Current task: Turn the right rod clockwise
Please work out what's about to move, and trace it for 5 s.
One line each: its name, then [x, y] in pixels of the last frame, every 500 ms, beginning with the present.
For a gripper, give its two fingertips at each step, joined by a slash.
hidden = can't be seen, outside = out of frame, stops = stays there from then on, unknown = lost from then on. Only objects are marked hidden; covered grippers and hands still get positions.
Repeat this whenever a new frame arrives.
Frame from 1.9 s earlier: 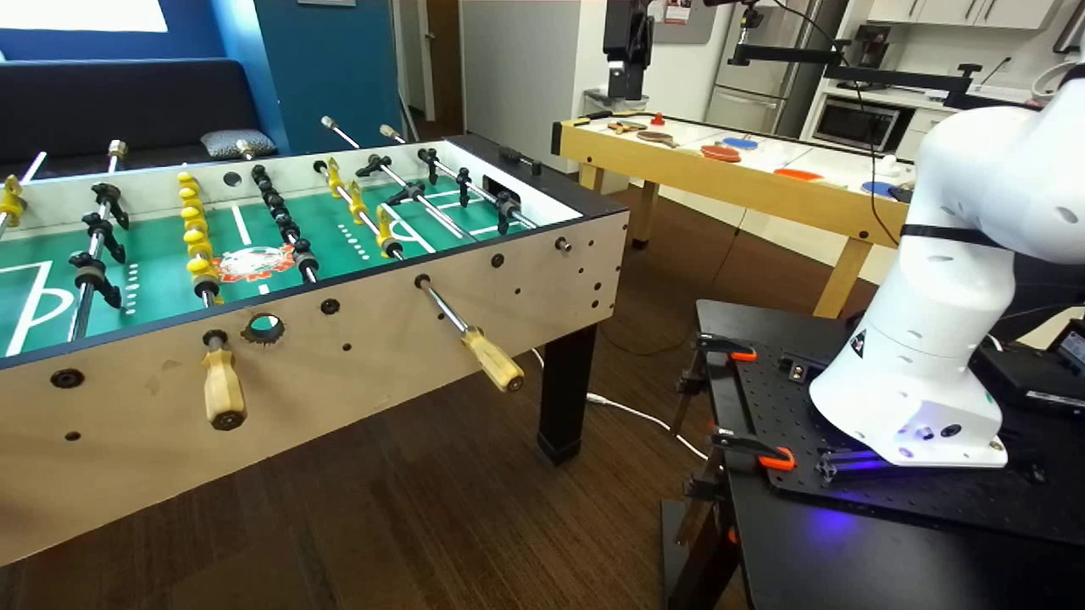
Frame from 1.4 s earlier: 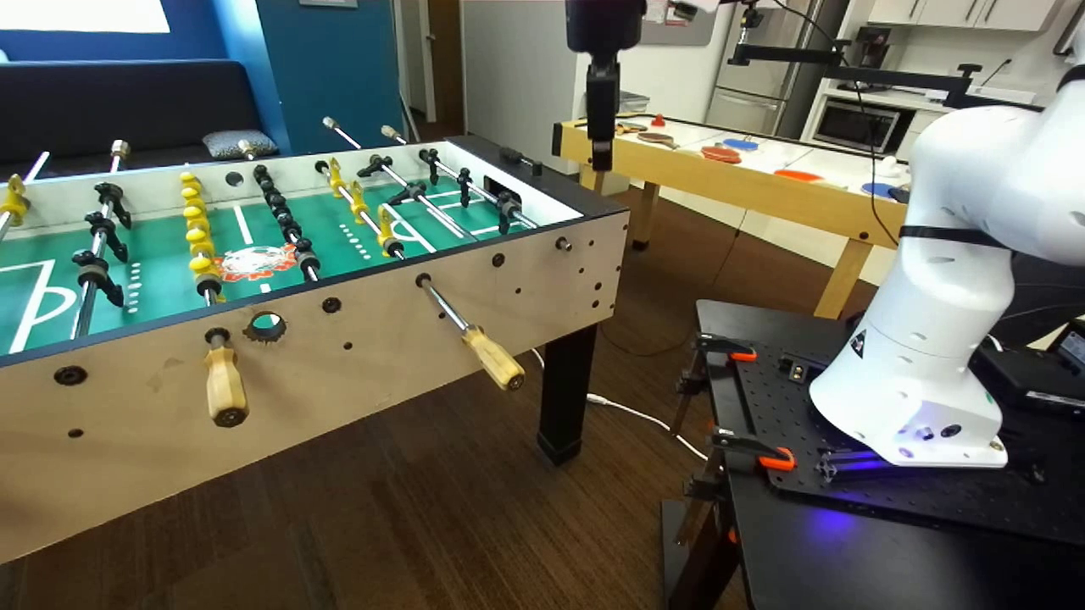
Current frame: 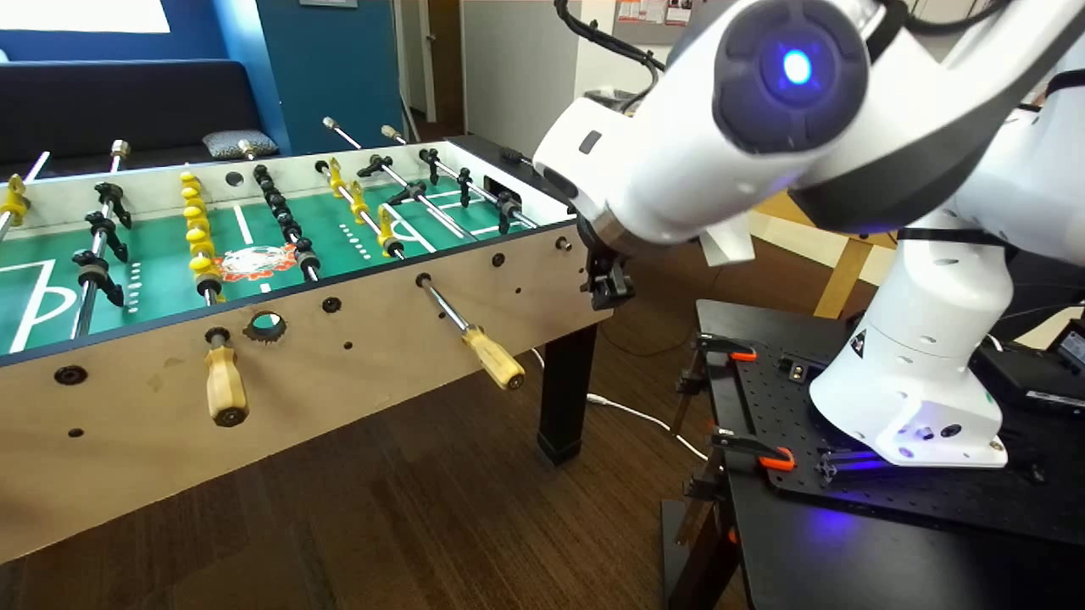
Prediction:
gripper: [573, 217]/[587, 287] [564, 269]/[578, 339] [558, 338]/[587, 392] [542, 341]/[587, 376] [511, 361]/[573, 369] [499, 383]/[563, 371] [501, 386]/[565, 373] [492, 397]/[553, 378] [480, 401]/[538, 378] [478, 393]/[537, 372] [478, 388]/[536, 369]

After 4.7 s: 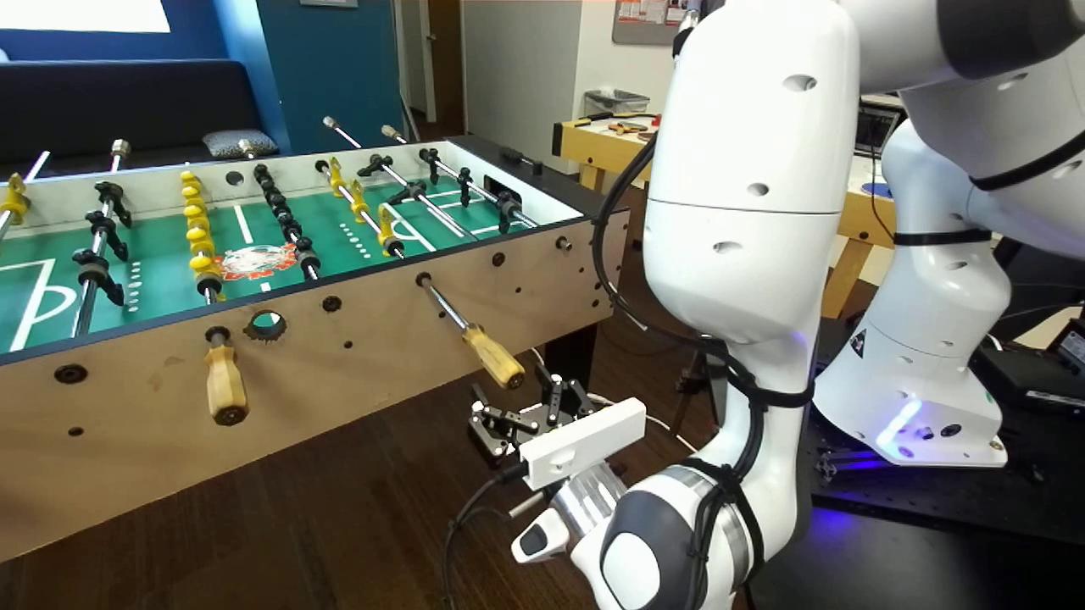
gripper: [478, 391]/[536, 370] [478, 388]/[536, 369] [470, 388]/[530, 371] [467, 387]/[527, 370] [483, 378]/[521, 368] [495, 373]/[521, 368] [498, 371]/[522, 375] [502, 369]/[521, 380] [502, 369]/[520, 382] [506, 367]/[516, 385] [509, 363]/[509, 386]

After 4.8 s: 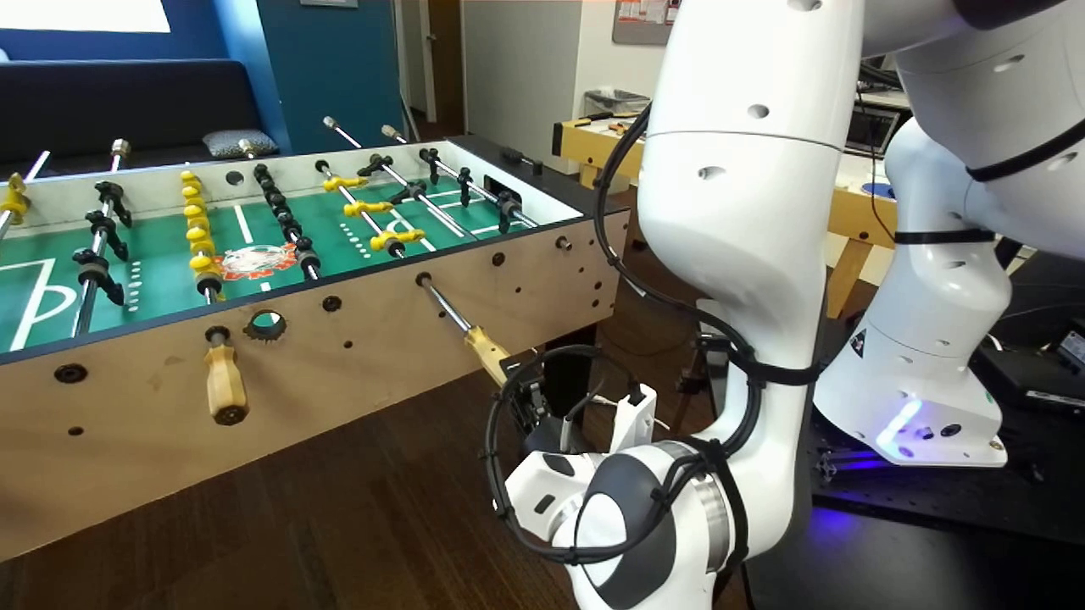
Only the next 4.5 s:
gripper: [508, 365]/[512, 386] [509, 361]/[504, 385] [510, 359]/[499, 383] [510, 359]/[498, 383] [514, 360]/[495, 382] [515, 370]/[493, 388] [505, 397]/[460, 439] [521, 441]/[470, 496] [538, 419]/[487, 486] [522, 349]/[474, 424]

